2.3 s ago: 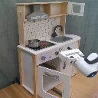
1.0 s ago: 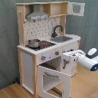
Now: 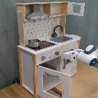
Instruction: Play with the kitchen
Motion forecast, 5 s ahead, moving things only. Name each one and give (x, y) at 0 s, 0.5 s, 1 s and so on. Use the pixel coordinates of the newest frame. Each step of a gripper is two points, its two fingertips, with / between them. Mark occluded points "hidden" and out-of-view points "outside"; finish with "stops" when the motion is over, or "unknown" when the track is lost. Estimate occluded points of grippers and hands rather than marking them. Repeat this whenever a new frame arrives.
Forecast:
gripper: (64, 52)/(71, 50) (63, 52)/(69, 50) (61, 53)/(67, 51) (59, 53)/(65, 50) (58, 53)/(63, 51) (55, 54)/(61, 51) (54, 54)/(59, 52) (57, 53)/(57, 53) stops

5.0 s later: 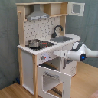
gripper: (57, 53)/(57, 53) (57, 53)/(57, 53) (57, 53)/(57, 53) (57, 53)/(57, 53) (57, 53)/(57, 53) (57, 53)/(57, 53) (57, 53)/(57, 53) (57, 53)/(57, 53) (57, 53)/(57, 53) (57, 53)/(57, 53) (57, 49)/(56, 56)

